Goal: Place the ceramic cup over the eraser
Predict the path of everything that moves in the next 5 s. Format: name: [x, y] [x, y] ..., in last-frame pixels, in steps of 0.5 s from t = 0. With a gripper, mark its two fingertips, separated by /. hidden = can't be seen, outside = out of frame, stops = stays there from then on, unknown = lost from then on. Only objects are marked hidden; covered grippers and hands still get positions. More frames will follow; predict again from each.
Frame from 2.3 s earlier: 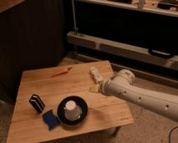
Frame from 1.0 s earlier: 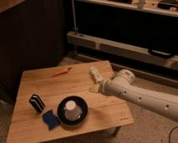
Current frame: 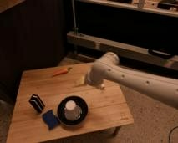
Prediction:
white cup: [72, 111] [72, 111] [72, 111] [72, 111] [72, 111] [72, 111] [72, 111] [73, 108] [74, 102] [65, 91] [45, 91]
robot's right gripper: [94, 87]/[74, 86] [79, 97]/[57, 101] [82, 106]/[61, 113] [79, 104]/[58, 111] [75, 105]/[55, 112] [77, 102]/[61, 108] [72, 105]/[67, 106] [70, 105]/[68, 106] [70, 94]/[69, 94] [61, 82]/[59, 82] [37, 87]/[36, 88]

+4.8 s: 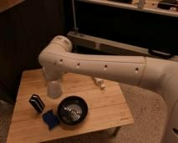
white cup: [54, 89] [31, 95] [31, 94] [30, 92] [32, 93] [33, 95] [33, 97] [33, 102] [33, 102] [33, 104] [37, 106]
robot's right gripper: [48, 84]/[46, 84] [22, 89]/[20, 90] [18, 85]/[16, 86] [22, 85]/[20, 86] [25, 86]/[23, 87] [26, 88]/[25, 89] [25, 91]/[24, 92] [26, 95]/[22, 98] [33, 92]/[15, 104] [35, 92]/[13, 106] [35, 92]/[14, 106]

